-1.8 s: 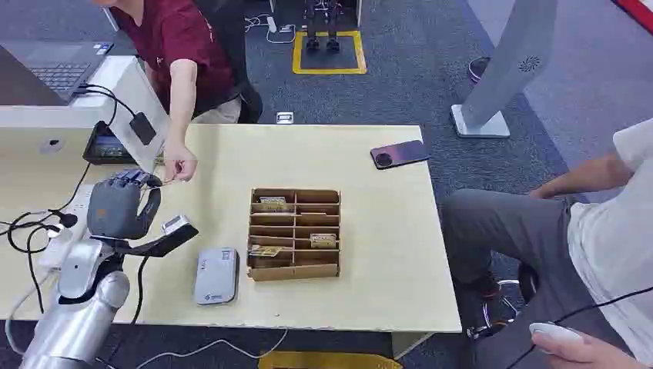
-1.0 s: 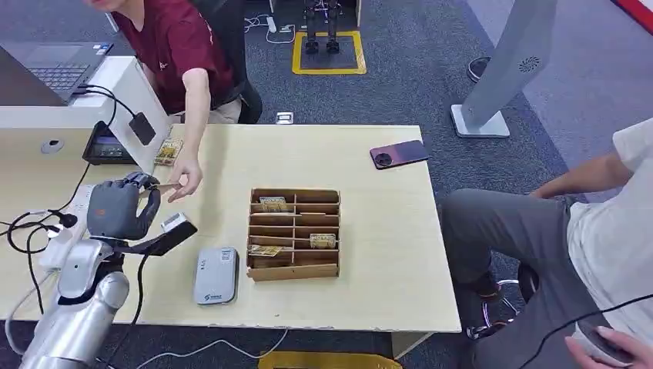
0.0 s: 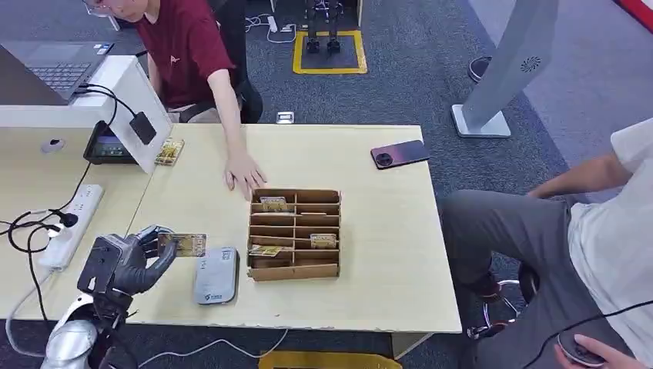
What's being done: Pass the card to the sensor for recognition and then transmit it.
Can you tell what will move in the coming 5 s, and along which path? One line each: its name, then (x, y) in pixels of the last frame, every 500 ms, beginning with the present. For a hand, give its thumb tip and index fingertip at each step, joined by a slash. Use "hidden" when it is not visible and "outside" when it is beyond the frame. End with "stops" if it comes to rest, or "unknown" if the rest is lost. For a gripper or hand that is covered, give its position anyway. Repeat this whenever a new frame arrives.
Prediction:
gold patterned card: (182, 245) (187, 265) (198, 261) (210, 256) (218, 253) (212, 252) (200, 229) (176, 177) (135, 91) (140, 79) (163, 104)
white VR controller: (582, 350) (548, 338) (538, 346) (529, 354) (524, 359) (538, 356) (548, 289) (536, 234) (492, 220) (489, 224) (553, 238)
robot hand: (172, 243)/(168, 232) (177, 264)/(174, 252) (189, 259)/(186, 247) (202, 255)/(198, 243) (211, 250)/(206, 239) (203, 249)/(198, 238) (193, 228)/(186, 219) (170, 179)/(161, 169) (131, 94)/(119, 81) (140, 84)/(134, 71) (148, 103)/(147, 70)
right hand of person in maroon: (231, 189)/(248, 199) (240, 213)/(254, 212) (241, 214)/(255, 212) (242, 214)/(256, 212) (243, 215)/(257, 212) (243, 215)/(257, 212) (243, 212)/(256, 210) (220, 178)/(232, 185) (160, 101)/(175, 125) (150, 77)/(153, 92) (171, 96)/(167, 107)
left hand of operator in white: (575, 337)/(556, 347) (543, 325)/(527, 337) (533, 333)/(518, 347) (522, 341)/(510, 357) (517, 347)/(506, 364) (532, 345)/(514, 359) (551, 275)/(516, 287) (546, 219)/(503, 228) (504, 207)/(467, 210) (499, 214)/(463, 216) (562, 225)/(524, 225)

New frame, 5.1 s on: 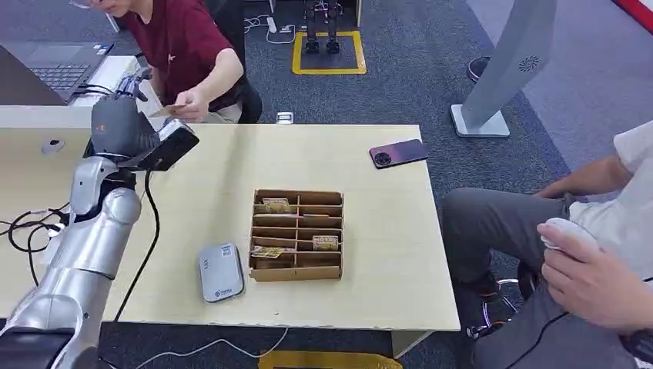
gold patterned card: (168, 110) (179, 145) (172, 149) stops
white VR controller: (569, 241) hidden hidden (587, 276) (576, 284) (569, 284) (565, 275) (557, 273) (550, 276) (543, 276) (539, 280)
robot hand: (149, 107)/(149, 69) (173, 138)/(168, 88) (248, 244)/(252, 177) (268, 283)/(285, 224) (259, 278)/(275, 223) (254, 279)/(269, 225) (257, 289)/(272, 233) (266, 293)/(279, 234) (271, 293)/(283, 234) (274, 292)/(283, 232) (276, 287)/(283, 226)
right hand of person in maroon: (177, 102)/(171, 112) (180, 144)/(184, 161) (165, 160)/(171, 170) (161, 187)/(169, 201) (161, 191)/(170, 207) stops
left hand of person in maroon: outside outside outside outside outside outside outside (26, 41)/(10, 26) (35, 43)/(22, 45) stops
left hand of operator in white: (578, 227)/(539, 227) (641, 226)/(621, 226) (624, 251)/(600, 251) (590, 267)/(561, 268) (582, 276)/(552, 278) (579, 278)/(545, 278) (579, 269)/(542, 266) (573, 267)/(534, 264) (563, 269)/(526, 267) (555, 268)/(520, 268) (550, 271)/(514, 272)

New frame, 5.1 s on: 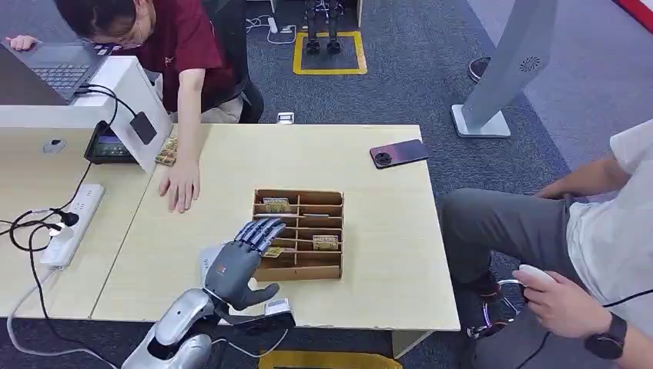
yellow printed card: (269, 253) (269, 253) (269, 253) (269, 253) (269, 253) (269, 253) (267, 255) (265, 257) (247, 231) (202, 163) (158, 95)
brown divided card organizer: (297, 235) (297, 235) (297, 235) (297, 235) (297, 235) (297, 237) (296, 240) (295, 243) (295, 246) (295, 250) (296, 253)
white VR controller: (538, 280) (536, 283) (541, 280) (550, 275) (548, 278) (547, 280) hidden hidden hidden hidden (484, 265)
robot hand: (276, 286)/(284, 224) (269, 277)/(273, 218) (264, 272)/(268, 214) (266, 274)/(270, 216) (269, 278)/(273, 218) (270, 278)/(275, 223) (268, 272)/(272, 234) (266, 266)/(270, 244) (247, 235)/(251, 224) (205, 167)/(208, 156) (163, 99)/(165, 88)
right hand of person in maroon: (160, 195)/(170, 211) (160, 195)/(170, 211) (160, 195)/(170, 211) (160, 197)/(170, 213) (159, 204)/(170, 220) (159, 208)/(170, 223) (159, 209)/(170, 224) (159, 210)/(170, 224) (160, 191)/(169, 207) (161, 142)/(165, 163) (163, 93)/(161, 119)
left hand of operator in white: (549, 272)/(513, 273) (548, 275)/(513, 276) (554, 274)/(519, 274) (563, 271)/(529, 269) (562, 274)/(529, 274) (561, 276)/(529, 277) outside outside outside outside (492, 258)/(464, 265)

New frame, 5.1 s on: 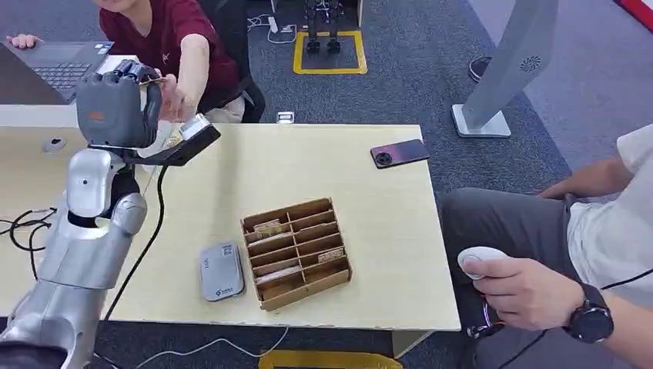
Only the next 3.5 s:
yellow printed card: (149, 82) (167, 100) (181, 114) hidden hidden hidden hidden hidden
robot hand: (154, 86)/(156, 74) (170, 108)/(169, 78) (184, 125)/(179, 81) outside outside outside outside outside
right hand of person in maroon: (163, 84)/(160, 110) (169, 96)/(175, 112) (171, 104)/(183, 111) (155, 94)/(163, 103) (139, 84)/(143, 95) (102, 35)/(106, 42) outside outside
left hand of operator in white: (492, 258)/(464, 265) (563, 316)/(540, 321) (620, 363)/(600, 365) outside outside outside outside outside

